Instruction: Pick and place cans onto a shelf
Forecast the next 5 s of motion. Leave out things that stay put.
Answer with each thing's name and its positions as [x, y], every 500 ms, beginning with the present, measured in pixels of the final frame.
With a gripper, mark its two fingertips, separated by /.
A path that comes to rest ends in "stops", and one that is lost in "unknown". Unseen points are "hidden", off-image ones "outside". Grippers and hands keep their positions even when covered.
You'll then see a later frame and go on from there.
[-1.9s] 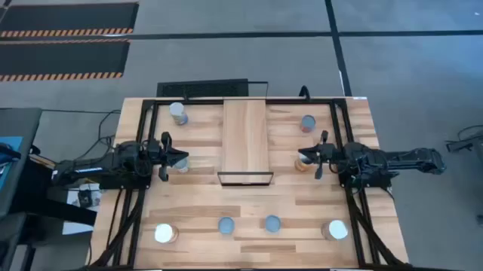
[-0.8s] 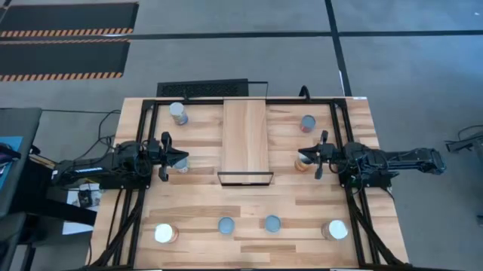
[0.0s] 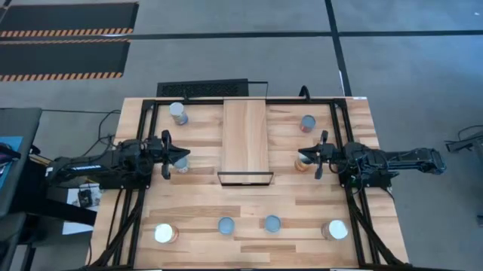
white and blue can: [179, 114] hidden hidden [179, 113] [184, 112] [208, 109] [225, 108] [239, 107] [253, 105] [258, 105] [258, 105]
robot's left gripper: [191, 152]/[191, 152] [190, 124]/[190, 124] [185, 109]/[188, 112] [181, 107]/[185, 110] [183, 109]/[183, 109] [209, 105]/[209, 105] [227, 105]/[227, 105] [240, 101]/[240, 101] [262, 103]/[262, 103] stops

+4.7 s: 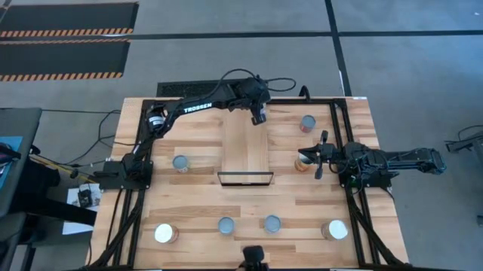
robot's left gripper: [262, 102]/[262, 102] [261, 101]/[261, 101] [260, 102]/[261, 104] [267, 95]/[268, 97] [258, 111]/[258, 111] [223, 125]/[223, 125] [203, 127]/[203, 127] [202, 127]/[202, 127] [204, 131]/[204, 131] stops
robot's right gripper: [298, 152]/[298, 150] [298, 152]/[298, 150] [298, 152]/[298, 150] [298, 152]/[298, 150] [298, 151]/[298, 150] [298, 151]/[298, 150] [301, 142]/[301, 141] [303, 123]/[303, 123] [303, 123]/[305, 122] [299, 122]/[306, 119] [297, 121]/[299, 120]

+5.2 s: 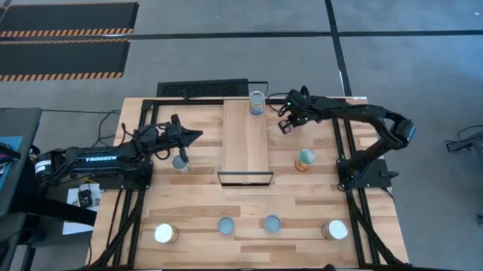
robot's left gripper: [203, 132]/[203, 132] [203, 131]/[203, 131] [203, 131]/[203, 131] [203, 131]/[203, 131] [203, 131]/[203, 131] [203, 134]/[203, 134] [206, 149]/[206, 149] [200, 156]/[200, 156] [190, 169]/[191, 174] [205, 210]/[202, 217] [222, 228]/[217, 233]
robot's right gripper: [289, 121]/[289, 121] [258, 128]/[258, 127] [250, 127]/[251, 127] [251, 125]/[253, 123] [250, 123]/[253, 119] [257, 148]/[257, 147] [253, 197]/[253, 197] [269, 193]/[269, 193] [278, 186]/[278, 185] [276, 188]/[276, 187] [276, 193]/[276, 192]

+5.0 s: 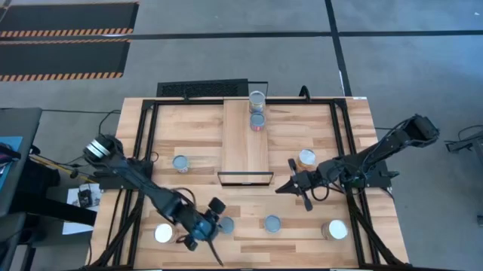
blue can with grey lid: [226, 225] [226, 225] [238, 191] [250, 156] [257, 133] stops
robot's left gripper: [222, 228]/[217, 233] [223, 230]/[222, 231] [226, 227]/[226, 227] [245, 165]/[245, 165] [257, 137]/[257, 137] [257, 139]/[257, 139] [257, 139]/[257, 139] [258, 137]/[258, 139] [259, 135]/[259, 136] [238, 140]/[238, 140] [220, 138]/[220, 138]
robot's right gripper: [276, 193]/[276, 192] [280, 199]/[280, 199] [281, 202]/[281, 201] [280, 200]/[280, 199] [275, 185]/[275, 185] [274, 183]/[274, 183] [274, 183]/[274, 183] [274, 183]/[274, 183] [277, 181]/[276, 180] [285, 171]/[285, 169] [301, 163]/[306, 157]

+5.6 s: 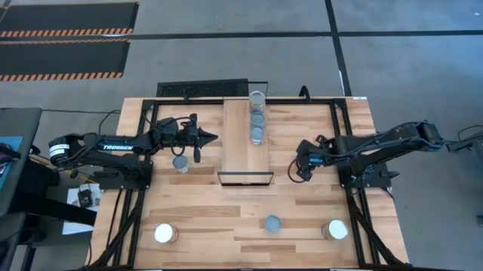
robot's left gripper: [218, 137]/[218, 137] [218, 137]/[218, 137] [218, 137]/[218, 137] [218, 137]/[218, 138] [211, 135]/[211, 135] [209, 133]/[209, 133] [209, 133]/[209, 133] [209, 133]/[209, 133] [210, 134]/[210, 134] [210, 134]/[210, 134] [210, 138]/[210, 138]
robot's right gripper: [302, 161]/[304, 158] [290, 152]/[290, 152] [265, 148]/[265, 148] [257, 152]/[257, 152] [253, 153]/[253, 153] [255, 152]/[255, 152] [256, 151]/[257, 149] [260, 145]/[260, 143] [271, 149]/[271, 149] stops

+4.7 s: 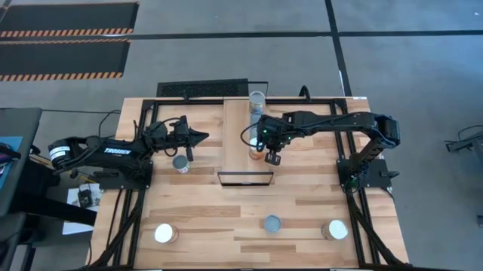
pale green and pink can: [181, 164] [181, 164] [181, 164] [181, 164] [181, 164] [181, 164] hidden hidden hidden [213, 130] [230, 120]
robot's left gripper: [210, 135]/[210, 135] [210, 142]/[210, 142] [220, 152]/[220, 152] [215, 158]/[215, 158] [205, 158]/[205, 158] [195, 163]/[196, 164] [182, 165]/[184, 171] [181, 168]/[183, 174] [189, 161]/[189, 161] [212, 133]/[212, 133] [233, 123]/[233, 123]
robot's right gripper: [266, 147]/[266, 147] [272, 148]/[272, 148] [280, 149]/[280, 149] [286, 147]/[286, 147] [286, 151]/[286, 151] [286, 150]/[286, 150] [287, 146]/[287, 146] stops

